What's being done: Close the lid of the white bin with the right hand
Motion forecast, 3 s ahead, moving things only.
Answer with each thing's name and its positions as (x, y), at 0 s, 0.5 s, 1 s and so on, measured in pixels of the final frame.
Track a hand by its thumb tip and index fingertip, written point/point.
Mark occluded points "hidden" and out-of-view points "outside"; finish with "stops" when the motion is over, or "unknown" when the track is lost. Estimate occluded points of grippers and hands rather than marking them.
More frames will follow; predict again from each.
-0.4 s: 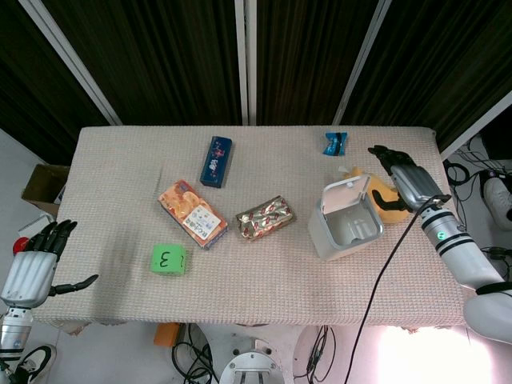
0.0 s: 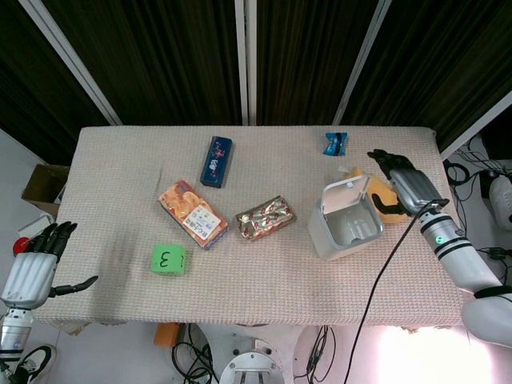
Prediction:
white bin lid: (346, 194) (346, 194) (345, 197) (347, 211) (349, 217) stops
right robot hand: (374, 194)/(368, 154) (376, 191)/(360, 165) (377, 198)/(356, 181) (380, 224)/(357, 205) (380, 236)/(358, 215) (385, 238)/(362, 211) (390, 239)/(366, 206)

